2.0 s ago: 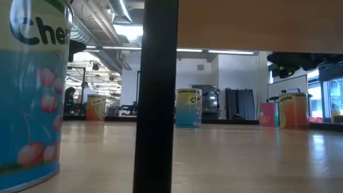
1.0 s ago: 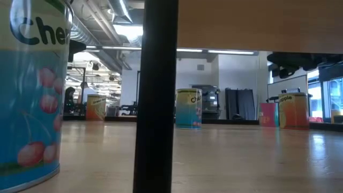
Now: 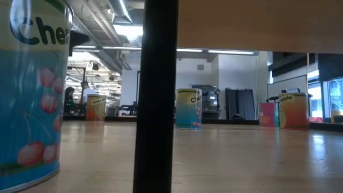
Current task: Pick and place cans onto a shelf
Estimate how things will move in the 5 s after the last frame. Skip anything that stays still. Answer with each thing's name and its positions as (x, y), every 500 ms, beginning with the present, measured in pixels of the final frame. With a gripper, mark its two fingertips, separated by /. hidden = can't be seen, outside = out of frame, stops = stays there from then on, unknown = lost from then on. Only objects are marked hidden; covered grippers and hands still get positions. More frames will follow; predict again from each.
orange pineapple can: (294, 111) (294, 111) (294, 111) (294, 111) (294, 111) (294, 111) (294, 111) (294, 111) (289, 106) (279, 70) hidden
robot's left gripper: (89, 33)/(89, 33) (88, 29)/(88, 29) (94, 22)/(94, 22) (94, 22)/(94, 22) (94, 22)/(94, 22) (94, 22)/(94, 22) (94, 22)/(94, 22) (94, 22)/(94, 22) (94, 20)/(94, 20) (91, 16)/(91, 16) (91, 16)/(91, 16)
robot's right gripper: (260, 43)/(259, 44) (266, 48)/(266, 48) (276, 62)/(276, 62) (277, 64)/(278, 65) (278, 74)/(281, 75) (279, 90)/(283, 90) (281, 97)/(284, 97) (283, 102)/(283, 102) (276, 91)/(277, 91) (271, 53)/(271, 53) (283, 8)/(283, 8)

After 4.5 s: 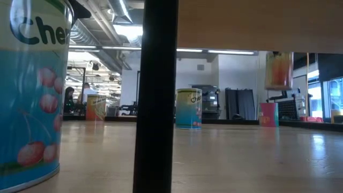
robot's left gripper: (91, 16)/(91, 16) (91, 16)/(91, 16) (92, 17)/(92, 17) (91, 17)/(91, 17) (91, 16)/(91, 16) (91, 16)/(91, 16) (91, 16)/(91, 16) (86, 10)/(86, 10) stops
robot's right gripper: (271, 53)/(271, 53) (283, 8)/(283, 8) outside outside outside outside outside outside outside outside outside

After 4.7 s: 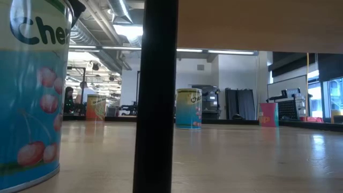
robot's left gripper: (85, 9)/(85, 9) (85, 9)/(85, 9) (85, 9)/(85, 9) (85, 9)/(85, 9) outside outside (129, 14)/(129, 12) (131, 18)/(131, 16) stops
robot's right gripper: outside outside outside outside outside outside outside (225, 4)/(226, 4) (209, 33)/(211, 35) (197, 67)/(201, 69) (190, 86)/(194, 88)

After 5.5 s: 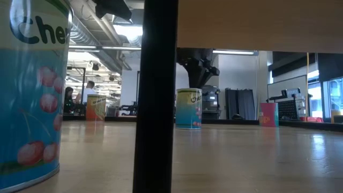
blue cherry can: (189, 109) (188, 109) (186, 102) (190, 75) hidden hidden hidden hidden hidden hidden hidden
robot's right gripper: (189, 95)/(192, 96) (188, 97)/(189, 97) (187, 90)/(187, 90) (189, 57)/(189, 57) (195, 17)/(195, 17) outside outside outside outside outside outside

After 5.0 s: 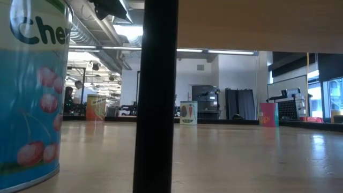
robot's left gripper: (126, 18)/(125, 15) (126, 18)/(125, 15) (126, 18)/(126, 15) (126, 18)/(126, 15) (126, 18)/(125, 15) (126, 18)/(125, 15) (126, 18)/(125, 15) (126, 18)/(125, 15) (126, 18)/(125, 15) (125, 18)/(125, 15) outside

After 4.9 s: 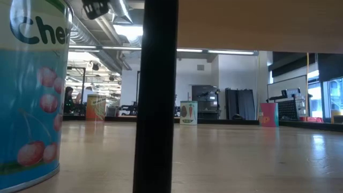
blue cherry can: (31, 92) (31, 92) (31, 92) (31, 92) (31, 92) (30, 92) (30, 92) (30, 92) (30, 92) (30, 90) (24, 88)
robot's left gripper: outside outside outside outside outside (49, 15)/(34, 1) (49, 24)/(34, 13) (54, 28)/(41, 17) (57, 26)/(45, 13) (56, 38)/(43, 26) (65, 14)/(65, 13)

